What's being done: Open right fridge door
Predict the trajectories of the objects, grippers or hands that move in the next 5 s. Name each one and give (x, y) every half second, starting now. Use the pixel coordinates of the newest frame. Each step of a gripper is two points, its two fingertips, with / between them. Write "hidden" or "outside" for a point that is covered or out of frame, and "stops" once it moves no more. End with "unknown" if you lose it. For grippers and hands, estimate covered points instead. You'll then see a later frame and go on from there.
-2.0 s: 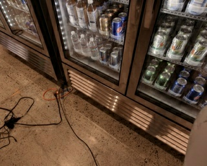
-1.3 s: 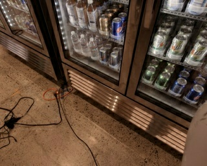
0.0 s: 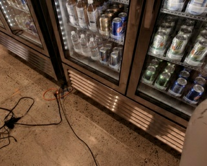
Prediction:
steel-framed glass fridge door: (171, 57) (171, 57) (171, 57) (171, 57) (171, 57) (171, 57) (171, 57) (172, 57) (175, 57) (176, 58) (174, 58)

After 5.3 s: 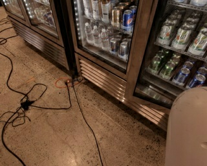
robot gripper: outside outside outside outside (158, 0)/(161, 1) (150, 7)/(153, 10) (150, 7)/(153, 11) (149, 3)/(152, 6) (149, 0)/(152, 3) stops

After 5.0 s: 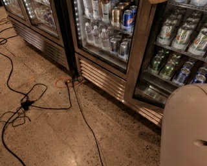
robot gripper: (148, 0)/(151, 3) (148, 0)/(151, 3) (147, 0)/(151, 4) (147, 0)/(151, 4) (147, 0)/(150, 4) (147, 0)/(151, 4) (146, 0)/(150, 5) (144, 1)/(148, 5) (142, 1)/(147, 6) (142, 1)/(147, 6) (141, 3)/(146, 8)

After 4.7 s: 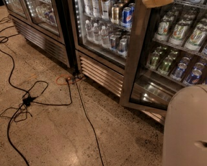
steel-framed glass fridge door: (169, 59) (169, 58) (170, 57) (169, 55) (168, 54) (167, 53) (168, 53) (167, 52) (150, 46) (152, 46) (152, 45)
robot gripper: (142, 2)/(147, 6) (142, 3)/(147, 8) (143, 4)/(147, 9) (142, 4)/(147, 9) (143, 5)/(147, 10) (143, 6)/(148, 11) (144, 6)/(148, 11) (142, 3)/(147, 8) (143, 2)/(147, 7) (142, 2)/(146, 7) outside

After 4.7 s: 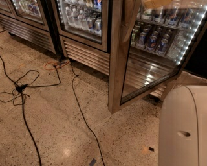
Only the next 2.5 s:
robot gripper: (142, 2)/(146, 7) outside outside (142, 8)/(145, 12) outside outside

